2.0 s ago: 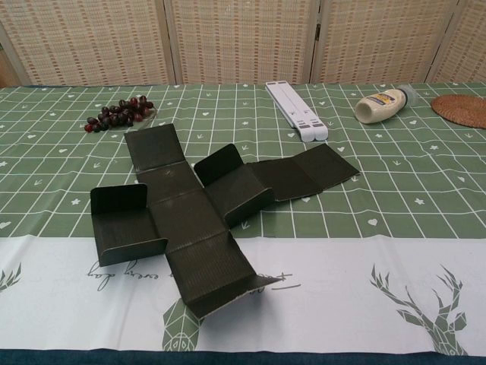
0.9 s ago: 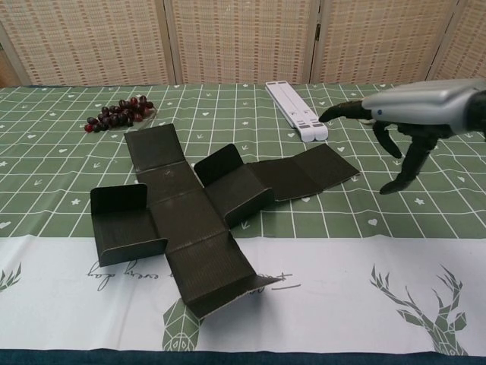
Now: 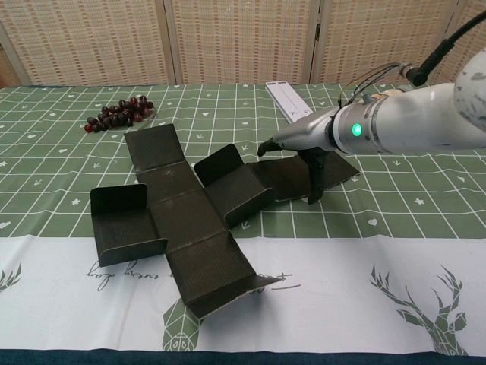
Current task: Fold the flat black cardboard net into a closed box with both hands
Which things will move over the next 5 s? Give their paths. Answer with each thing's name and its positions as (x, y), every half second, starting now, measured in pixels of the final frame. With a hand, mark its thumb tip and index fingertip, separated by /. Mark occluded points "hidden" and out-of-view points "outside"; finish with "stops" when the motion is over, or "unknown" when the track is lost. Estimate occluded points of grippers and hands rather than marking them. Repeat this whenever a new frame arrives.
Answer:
black cardboard box: (204, 208) (204, 208) (200, 204) (199, 200) (201, 199) (198, 198) (198, 195) (197, 192) (194, 195) (192, 194) (190, 193)
left robot hand: outside outside outside outside (68, 215)/(96, 132) (98, 221)/(122, 137) (134, 208)/(146, 120) (152, 205)/(155, 124) (144, 211)/(150, 150) (150, 211)/(154, 151) (151, 218)/(155, 159)
right robot hand: (310, 202)/(259, 154) (295, 205)/(248, 160) (289, 195)/(245, 157) (285, 186)/(244, 145) (288, 188)/(246, 146) (282, 186)/(240, 144) (267, 175)/(219, 135) (252, 161)/(191, 128) (244, 162)/(173, 134) (241, 160)/(166, 135) (236, 159)/(162, 137)

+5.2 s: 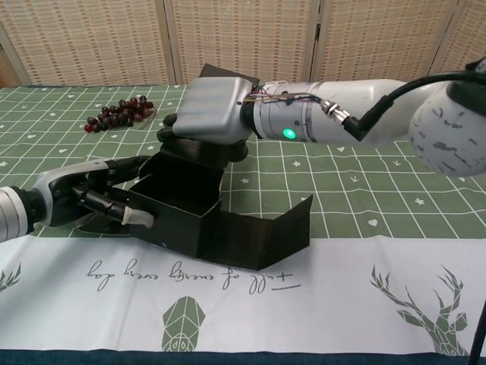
black cardboard box: (189, 192) (187, 191) (185, 187) (185, 186) (176, 177) (153, 136) (125, 92) (115, 75) (115, 79) (116, 97) (120, 113)
left robot hand: (152, 221)/(156, 163) (154, 221)/(155, 168) (155, 219)/(155, 169) (155, 217)/(154, 168) (144, 201)/(145, 155) (116, 157)/(115, 122) (90, 101)/(93, 90) (79, 79)/(84, 79) (77, 86)/(82, 83) (80, 115)/(82, 96) (86, 143)/(89, 111)
right robot hand: (234, 159)/(160, 138) (229, 159)/(155, 137) (226, 160)/(149, 134) (226, 152)/(149, 121) (249, 147)/(171, 92) (300, 137)/(239, 62) (295, 152)/(254, 51) (255, 148)/(234, 29) (210, 128)/(201, 2) (197, 126)/(169, 0) (203, 127)/(153, 0)

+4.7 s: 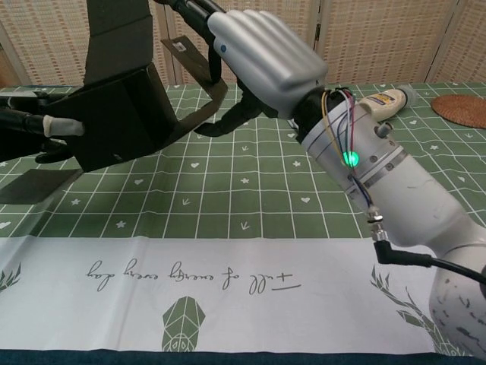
black cardboard box: (118, 106) (121, 119) (131, 134) (144, 154) (159, 179) (166, 186) (170, 188) stops
left robot hand: (83, 129)/(84, 100) (88, 151)/(93, 118) (102, 170)/(106, 127) (119, 196)/(123, 143) (137, 227)/(143, 163) (141, 237)/(151, 169) (144, 241)/(155, 171) (147, 242)/(159, 172) (148, 242)/(161, 171) (147, 242)/(160, 172) (147, 244)/(158, 174)
right robot hand: (196, 130)/(156, 0) (208, 125)/(152, 0) (202, 137)/(143, 19) (197, 159)/(135, 58) (199, 197)/(132, 120) (202, 213)/(137, 159) (204, 223)/(139, 177) (203, 226)/(139, 185) (203, 227)/(140, 186) (200, 225)/(140, 187) (202, 226)/(155, 191)

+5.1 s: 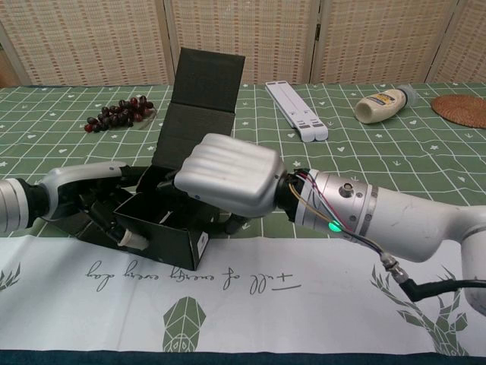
black cardboard box: (172, 190) (174, 189) (182, 179) (185, 179) (185, 178) (178, 176) (155, 172) (152, 172) (151, 172) (149, 173) (147, 167)
left robot hand: (147, 244)/(158, 174) (147, 244)/(156, 174) (147, 240)/(152, 169) (138, 230)/(163, 155) (106, 193)/(132, 121) (75, 186)/(97, 108) (60, 188)/(82, 110) (58, 187)/(80, 110) (56, 185)/(80, 105) (45, 183)/(70, 102) (36, 177)/(60, 94)
right robot hand: (203, 227)/(159, 192) (205, 225)/(175, 205) (210, 220)/(177, 194) (230, 205)/(172, 154) (289, 192)/(231, 143) (261, 188)/(210, 145) (231, 168)/(189, 125) (237, 182)/(211, 129) (220, 216)/(217, 146) (191, 224)/(200, 154) (172, 218)/(188, 155)

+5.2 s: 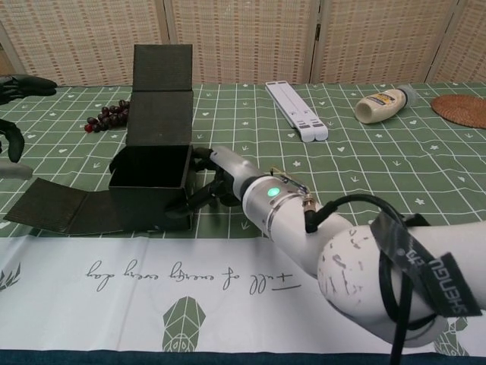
black cardboard box: (146, 163) (177, 114) (203, 70) (192, 78) (173, 93) (171, 113) (178, 131) (190, 146) (193, 160) (192, 168) (190, 173)
left robot hand: (32, 173)/(55, 90) (24, 149)/(26, 63) (44, 139)/(14, 54) (80, 128)/(49, 49) (70, 120)/(59, 33) (92, 128)/(93, 49) (118, 145)/(128, 82) (139, 170)/(153, 127) (150, 190)/(167, 155) (152, 207)/(174, 176) (153, 220)/(175, 195)
right robot hand: (166, 212)/(185, 153) (197, 160)/(224, 111) (224, 114)/(263, 74) (215, 127)/(255, 82) (195, 155)/(232, 99) (185, 173)/(219, 116) (187, 189)/(216, 132) (202, 202)/(223, 145) (209, 214)/(225, 156) (211, 224)/(224, 162) (213, 232)/(222, 166)

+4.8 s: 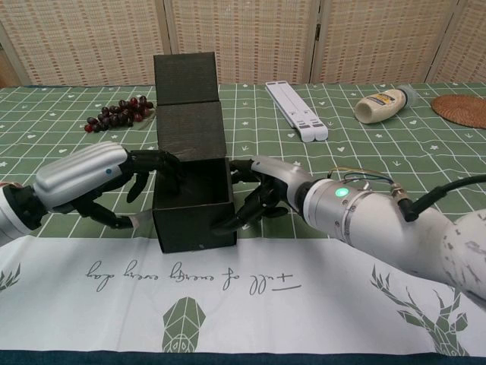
black cardboard box: (191, 171) (188, 176) (186, 178) (188, 178) (189, 175) (189, 169) (199, 156) (175, 154) (174, 160) (186, 172) (188, 173)
left robot hand: (153, 215)/(177, 190) (154, 227)/(173, 200) (155, 239)/(174, 206) (157, 241)/(174, 209) (157, 241)/(178, 205) (152, 238)/(183, 190) (144, 221)/(185, 148) (127, 182)/(155, 93) (105, 161)/(125, 83) (106, 175)/(120, 96) (102, 183)/(115, 103)
right robot hand: (213, 230)/(223, 165) (213, 235)/(221, 167) (213, 236)/(219, 167) (214, 236)/(221, 167) (214, 233)/(223, 165) (210, 228)/(222, 161) (216, 214)/(231, 152) (191, 202)/(209, 144) (195, 213)/(211, 152) (217, 231)/(224, 155) (229, 216)/(232, 134)

